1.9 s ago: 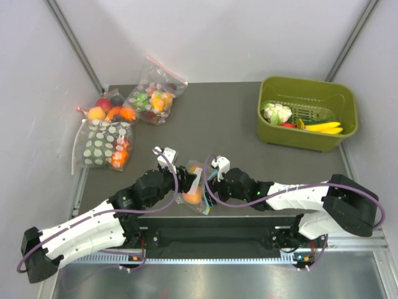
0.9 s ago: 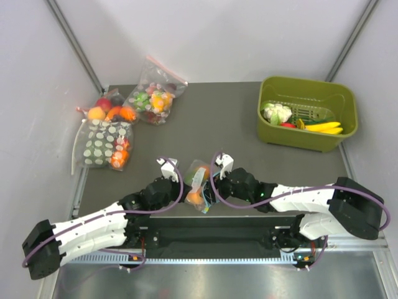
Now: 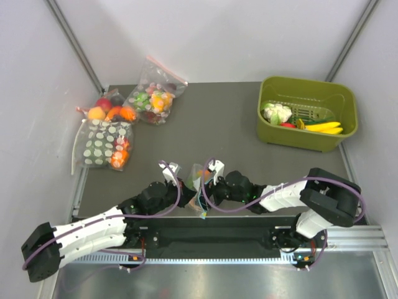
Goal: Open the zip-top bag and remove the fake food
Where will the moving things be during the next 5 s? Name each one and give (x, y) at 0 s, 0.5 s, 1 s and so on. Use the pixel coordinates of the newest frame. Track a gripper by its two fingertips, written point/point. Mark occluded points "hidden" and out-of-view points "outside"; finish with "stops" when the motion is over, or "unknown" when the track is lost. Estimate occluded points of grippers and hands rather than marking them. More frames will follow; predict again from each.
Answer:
clear zip-top bag with blue seal: (199, 190) (201, 190) (204, 190) (206, 190) (206, 190) (207, 190) stops
fake peach: (198, 202) (208, 195) (221, 186) (234, 175) (252, 156) (269, 138) (283, 121) (278, 123) (273, 125) stops
orange and green fake mango: (201, 177) (202, 178) (205, 179) (207, 180) stops
robot's right gripper: (193, 202)/(203, 191) (196, 201)/(203, 192) (212, 193)/(220, 184) (231, 176)/(243, 167) (277, 115)/(293, 113) (289, 109)/(307, 111) (288, 103)/(311, 105) (250, 133)/(269, 125) (231, 183)/(239, 173) (222, 204)/(228, 194) (213, 200)/(222, 189)

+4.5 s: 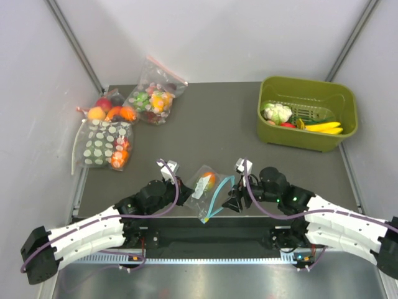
clear zip-top bag with blue seal: (210, 192) (208, 193) (207, 194) (204, 193) (201, 193) (198, 192) (200, 192) (197, 191) (198, 191) (198, 192) (201, 193)
orange and green fake mango: (208, 181) (207, 182) (205, 181) (203, 181) (201, 181) (198, 179) (198, 179) (197, 178) (196, 176) (194, 175) (200, 178)
robot's left gripper: (194, 189)/(194, 189) (196, 192)/(196, 192) (201, 195)/(201, 195) (197, 191)/(199, 191) (179, 181)/(194, 186) (188, 187)/(192, 189) (193, 191)/(193, 191) (193, 189)/(193, 189) stops
robot's right gripper: (222, 204)/(228, 194) (213, 200)/(222, 189) (206, 196)/(217, 186) (200, 195)/(212, 185) (200, 194)/(212, 184) (200, 194)/(212, 184) (197, 193)/(210, 185) (193, 197)/(207, 188) (190, 199)/(203, 188) (199, 191)/(202, 189) (208, 193)/(214, 190)

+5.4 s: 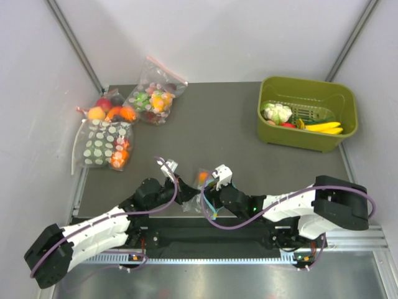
clear zip-top bag with blue seal: (205, 194) (205, 193) (206, 193) (206, 185) (206, 178) (201, 171) (196, 166) (196, 168) stops
orange and green fake mango: (205, 181) (205, 180) (205, 180) (209, 183) (213, 186) (224, 179) (243, 159) (284, 114) hidden hidden (302, 118)
robot's left gripper: (200, 191)/(200, 191) (203, 192)/(203, 192) (203, 191)/(203, 191) (197, 189)/(197, 189) (195, 177)/(195, 177) (186, 165)/(186, 165) (186, 164)/(186, 164) (186, 165)/(186, 165) (186, 167)/(186, 167) (187, 165)/(187, 165) (177, 161)/(194, 163)
robot's right gripper: (201, 194)/(214, 187) (199, 198)/(215, 188) (202, 194)/(212, 189) (209, 191)/(219, 186) (214, 200)/(223, 194) (221, 200)/(230, 193) (238, 174)/(249, 170) (288, 111)/(300, 112) (294, 111)/(313, 115) (286, 113)/(308, 115) (254, 144)/(275, 140)

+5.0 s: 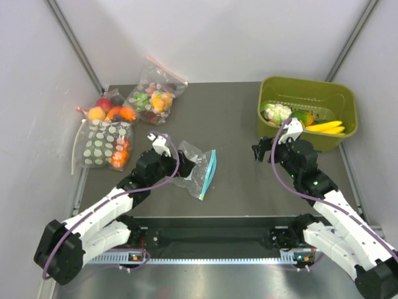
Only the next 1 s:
robot's left gripper: (177, 160)/(194, 163) (149, 137)/(171, 137) (133, 141)/(158, 139)
robot's right gripper: (253, 145)/(275, 141) (257, 150)/(279, 147) (260, 140)/(284, 136)

